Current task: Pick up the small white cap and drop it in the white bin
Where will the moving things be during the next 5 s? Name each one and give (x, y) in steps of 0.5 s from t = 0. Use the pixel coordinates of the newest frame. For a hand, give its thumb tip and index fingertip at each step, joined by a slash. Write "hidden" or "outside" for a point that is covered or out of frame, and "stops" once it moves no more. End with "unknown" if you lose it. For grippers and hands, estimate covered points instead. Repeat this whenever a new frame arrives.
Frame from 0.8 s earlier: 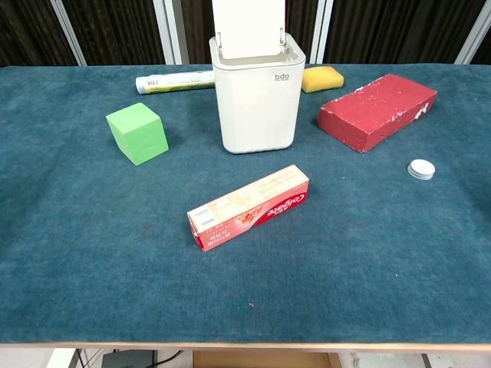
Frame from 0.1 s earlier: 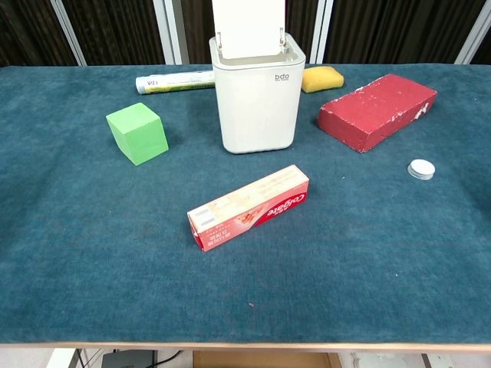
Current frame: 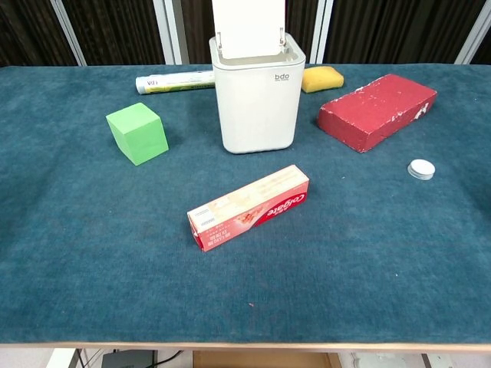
small white cap: (421, 169) (421, 169) (421, 169) (421, 169) (421, 169) (421, 168) (412, 121) (405, 87) hidden (252, 31) hidden
black and silver robot hand: outside outside (463, 153)/(453, 129) (433, 166)/(430, 146) (421, 176)/(425, 158) (417, 176)/(426, 160) (407, 130)/(416, 113) (400, 97)/(409, 77) outside (245, 44)/(257, 25) (253, 62)/(259, 38)

